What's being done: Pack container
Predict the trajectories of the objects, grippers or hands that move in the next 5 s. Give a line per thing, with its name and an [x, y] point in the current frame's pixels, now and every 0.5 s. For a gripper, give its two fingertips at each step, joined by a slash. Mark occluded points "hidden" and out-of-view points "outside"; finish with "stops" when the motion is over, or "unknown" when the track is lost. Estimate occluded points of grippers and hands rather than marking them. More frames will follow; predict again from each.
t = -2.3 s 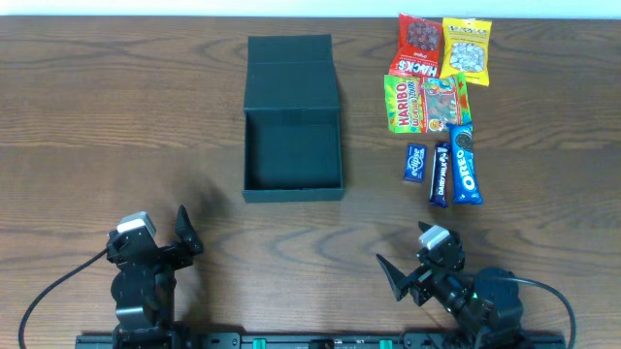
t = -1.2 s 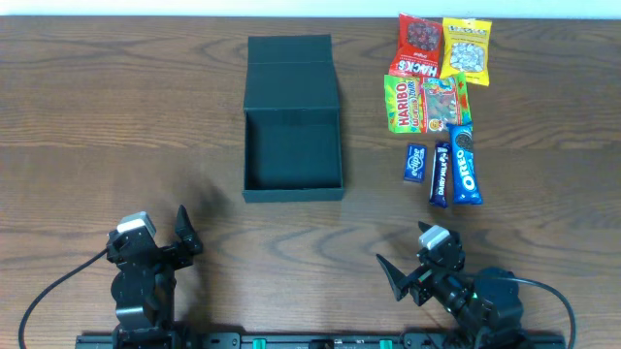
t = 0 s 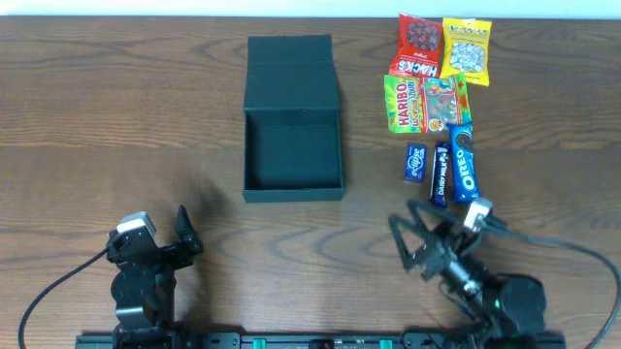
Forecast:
green Haribo gummy bag: [428, 103] [428, 103] [428, 103] [429, 104] [430, 105] [431, 104] [433, 101] [434, 98] [347, 68] [306, 110] [286, 160]
right gripper: [391, 218]/[409, 202] [434, 134]/[428, 99] [414, 107]/[417, 80] [413, 111]/[416, 87] [412, 115]/[416, 93] [414, 114]/[417, 94] [418, 110]/[421, 93] [422, 106]/[424, 91] [354, 72]/[351, 63] [314, 107]/[310, 100] [296, 152]/[283, 143]

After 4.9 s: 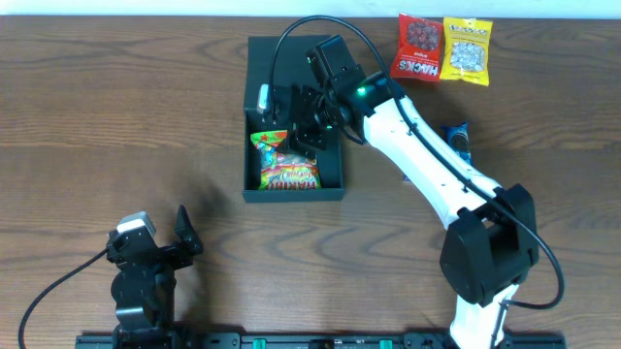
blue Oreo pack: [461, 163] [462, 163] [463, 163] [462, 163] [464, 142] [409, 107] [334, 137] [324, 156] stops
right gripper: [291, 150]/[286, 144] [352, 136]/[348, 126] [429, 120]/[463, 119] [445, 139]/[474, 139] [451, 117]/[471, 117] [397, 77]/[418, 77] [319, 107]/[340, 105] [308, 123]/[338, 125] [343, 83]/[381, 89] [395, 42]/[432, 46] [397, 59]/[431, 61]

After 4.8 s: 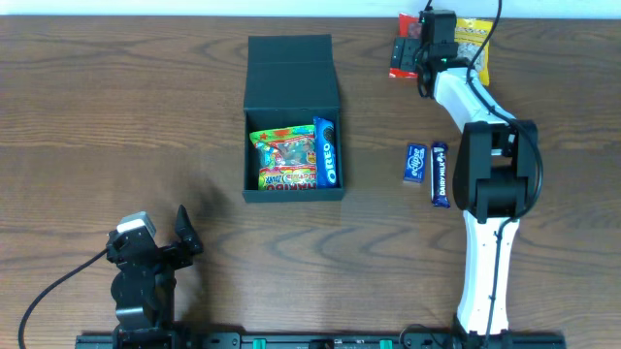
red Hacks candy bag: [418, 47] [418, 47] [418, 44] [392, 19] [354, 45] [316, 86] [278, 126] [282, 135] stops
right gripper: [395, 58]/[434, 60] [401, 61]/[426, 63] [405, 65]/[422, 65] [393, 41]/[404, 36] [363, 61]/[369, 55] [330, 93]/[331, 87] [297, 126]/[292, 119] [306, 137]/[284, 125] [305, 131]/[290, 120] [299, 136]/[286, 125] [284, 140]/[269, 128]

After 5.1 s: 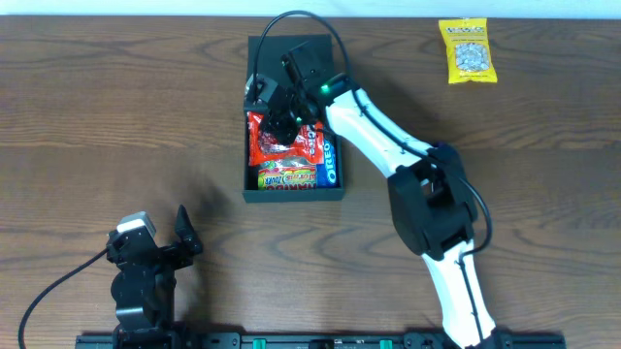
yellow candy bag: [469, 50] [469, 50] [469, 50] [469, 49] [471, 45] [396, 33] [315, 107] [284, 156] [284, 172] stops
right gripper: [282, 141]/[267, 129] [320, 106]/[319, 98] [418, 40]/[447, 39] [455, 49]/[486, 51] [460, 58]/[474, 60] [404, 45]/[406, 35] [325, 116]/[321, 107] [296, 161]/[286, 154] [302, 171]/[280, 160] [306, 174]/[288, 163] [303, 176]/[288, 168]

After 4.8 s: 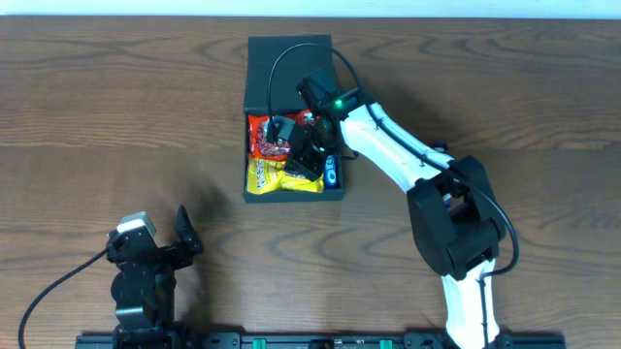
right gripper: [304, 177]/[288, 169] [303, 174]/[288, 166] [301, 183]/[285, 174] [292, 184]/[277, 175] [283, 184]/[268, 176] [281, 167]/[266, 158] [299, 134]/[288, 124] [350, 142]/[362, 138] [401, 151]/[437, 152] [402, 153]/[432, 154] [404, 155]/[428, 155]

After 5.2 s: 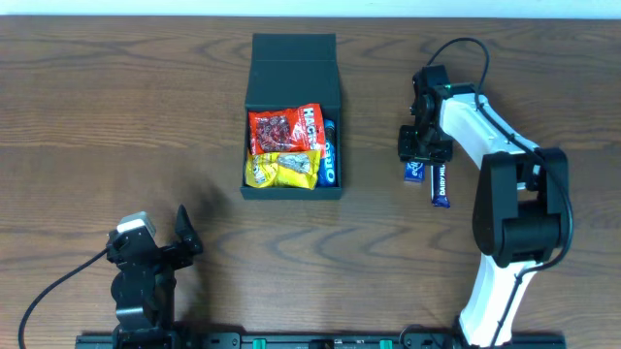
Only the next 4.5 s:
small blue Eclipse tin: [415, 163] [369, 130] [325, 130] [316, 138] [317, 144] [317, 148] stops
dark blue Dairy Milk bar: [440, 174] [440, 174] hidden hidden hidden [439, 174] [431, 169] [408, 161] [367, 154] [327, 147]
right gripper: [405, 156]/[426, 156] [359, 124]/[380, 123] [313, 125]/[335, 122] [332, 135]/[361, 134] [378, 143]/[421, 147] [411, 152]/[458, 158] [417, 155]/[441, 157] [398, 147]/[416, 148] [354, 138]/[378, 138] [310, 129]/[340, 129]

